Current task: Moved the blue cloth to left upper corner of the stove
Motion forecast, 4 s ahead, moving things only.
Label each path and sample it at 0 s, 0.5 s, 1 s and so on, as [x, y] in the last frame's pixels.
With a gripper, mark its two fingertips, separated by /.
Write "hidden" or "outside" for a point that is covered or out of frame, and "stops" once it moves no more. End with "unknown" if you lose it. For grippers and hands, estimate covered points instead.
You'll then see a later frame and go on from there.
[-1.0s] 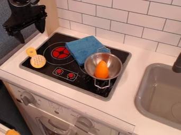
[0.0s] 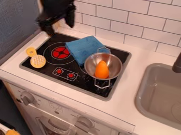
blue cloth: [86, 49] [86, 49] [86, 49] [85, 50] [76, 49] [66, 45] [53, 43] [53, 44] [52, 44]
black gripper: [52, 35]/[72, 27] [69, 43]/[86, 35] [80, 53]/[96, 45] [76, 55]/[91, 48] [65, 55]/[78, 47] [54, 51]/[67, 43] [40, 48]/[52, 40] [39, 49]/[51, 40] [38, 43]/[50, 33]

